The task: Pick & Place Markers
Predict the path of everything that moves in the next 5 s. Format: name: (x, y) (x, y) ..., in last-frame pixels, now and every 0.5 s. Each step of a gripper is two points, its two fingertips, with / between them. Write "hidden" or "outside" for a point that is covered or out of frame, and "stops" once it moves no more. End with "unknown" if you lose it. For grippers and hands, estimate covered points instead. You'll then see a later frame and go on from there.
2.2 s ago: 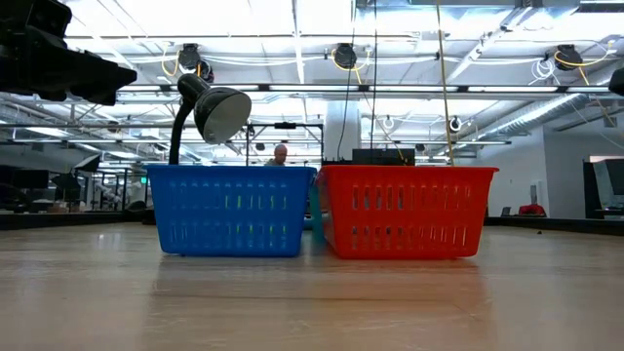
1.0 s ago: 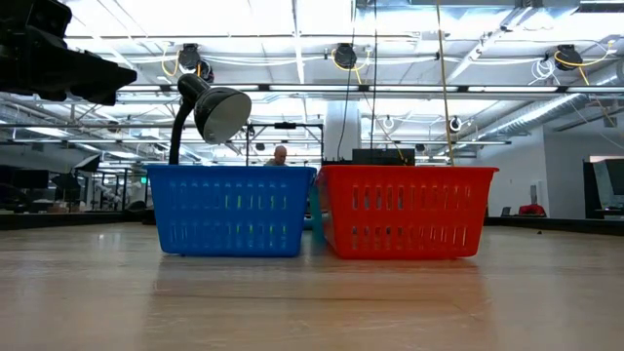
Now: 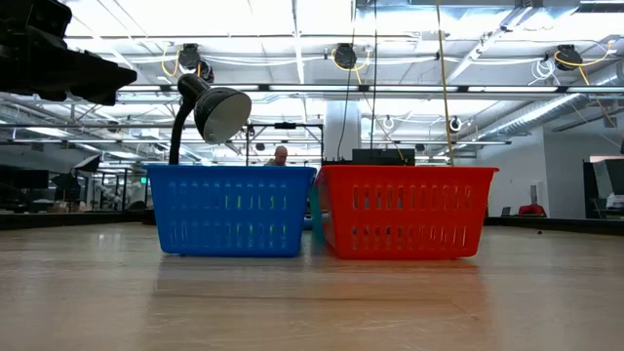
pink-capped highlighter: hidden (618, 234) (592, 166) (489, 63) (366, 113) (355, 155) (360, 165) (364, 169) hidden hidden hidden
robot's right gripper: outside outside (621, 181)/(607, 182) (468, 57)/(460, 61) (361, 123)/(360, 124) (362, 168)/(363, 168) (370, 178)/(370, 178) (368, 176)/(369, 176) (364, 170)/(365, 171) (462, 18)/(422, 36) outside

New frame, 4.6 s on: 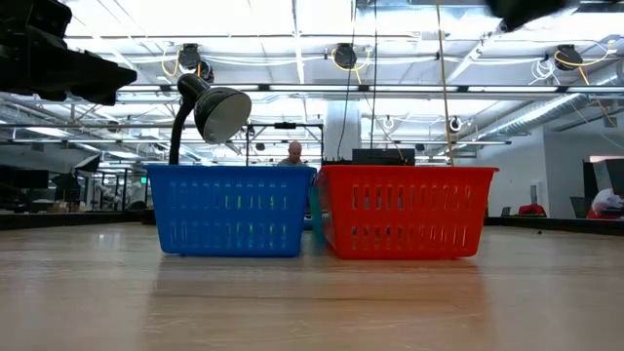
teal-capped grey marker: hidden hidden hidden hidden hidden hidden hidden (608, 20) (473, 43) (362, 94) (341, 130)
robot's right gripper: outside/(506, 25) outside outside outside outside outside outside (622, 143)/(601, 146) (435, 2)/(426, 7) (327, 98)/(326, 99) (330, 124)/(332, 127)

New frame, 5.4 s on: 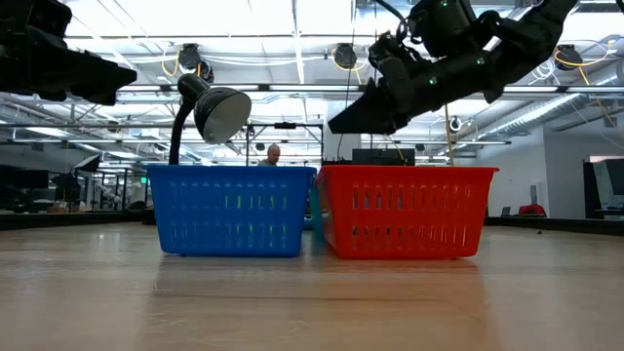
robot's left gripper: (135, 76)/(117, 69) (135, 76)/(117, 69) (135, 76)/(117, 69) (135, 76)/(116, 70) (112, 63)/(81, 50) (117, 10)/outside (132, 20)/outside (155, 15)/outside (57, 146)/(10, 141) outside outside
robot's right gripper: (331, 126)/(333, 130) (330, 122)/(332, 127) (329, 121)/(332, 126) (341, 33)/(338, 41) outside outside (397, 8)/(390, 18) (396, 9)/(389, 16) (395, 14)/(388, 21) stops

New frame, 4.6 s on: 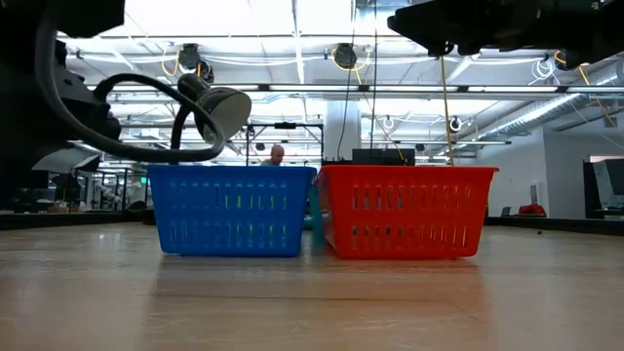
red-capped grey marker: hidden hidden hidden (8, 241) (98, 163) (189, 85) (280, 8) (296, 26) (311, 39) (319, 43) (324, 58)
robot's left gripper: outside outside (14, 244)/outside (14, 249)/(4, 251) (97, 166)/(92, 167) outside (280, 5)/(279, 4) (287, 34)/(286, 33) (322, 37)/(321, 37) (320, 36)/(318, 35) (321, 50)/(319, 49)
robot's right gripper: (395, 16)/(388, 23) (395, 18)/(388, 24) (395, 18)/(388, 24) (395, 18)/(388, 24) (395, 18)/(388, 24) (389, 29)/(385, 34) (361, 33)/(361, 39) outside/(293, 12) outside/(285, 11) (287, 10)/(287, 15) (295, 20)/(295, 21)

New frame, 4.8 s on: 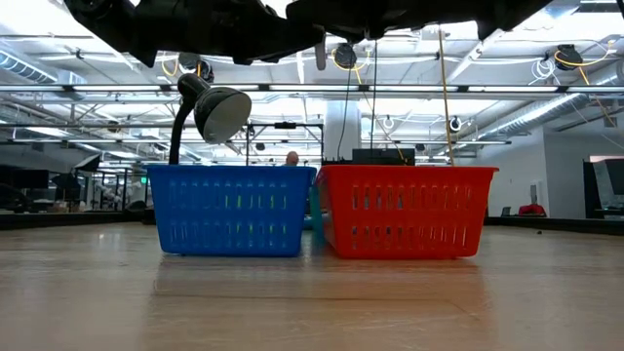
red-capped grey marker: (319, 43) (332, 80) (339, 102) hidden hidden hidden hidden hidden hidden hidden hidden
robot's left gripper: (320, 36)/(318, 35) (309, 47)/(313, 50) (246, 42)/(243, 40) (238, 57)/(237, 55) (239, 58)/(238, 53) (182, 55)/(156, 42) outside outside outside outside outside
robot's right gripper: (293, 9)/(292, 10) (299, 41)/(300, 42) (329, 115)/(330, 115) (339, 120)/(339, 121) (338, 118)/(339, 120) stops

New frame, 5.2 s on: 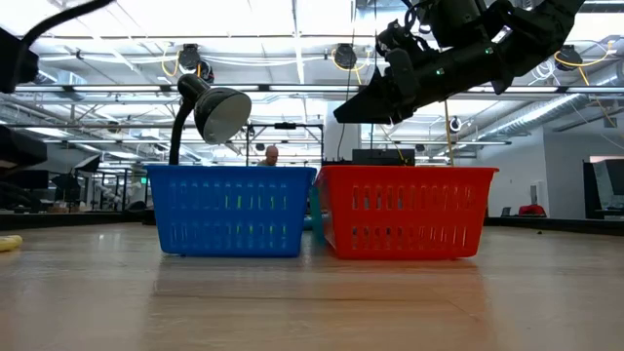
green marker: hidden hidden hidden (41, 37) (188, 56) (246, 49) (272, 34) (287, 28) (287, 34) (303, 33) (319, 49)
robot's left gripper: outside outside outside outside (212, 52)/(208, 53) outside outside outside outside outside (298, 7)/outside
robot's right gripper: (336, 115)/(339, 119) (336, 115)/(339, 119) (336, 115)/(339, 119) (336, 114)/(339, 118) (336, 114)/(339, 118) (333, 104)/(336, 108) (310, 34)/(310, 40) (267, 41)/(268, 47) (267, 34)/(266, 35) (290, 44)/(289, 44) (311, 74)/(310, 75)

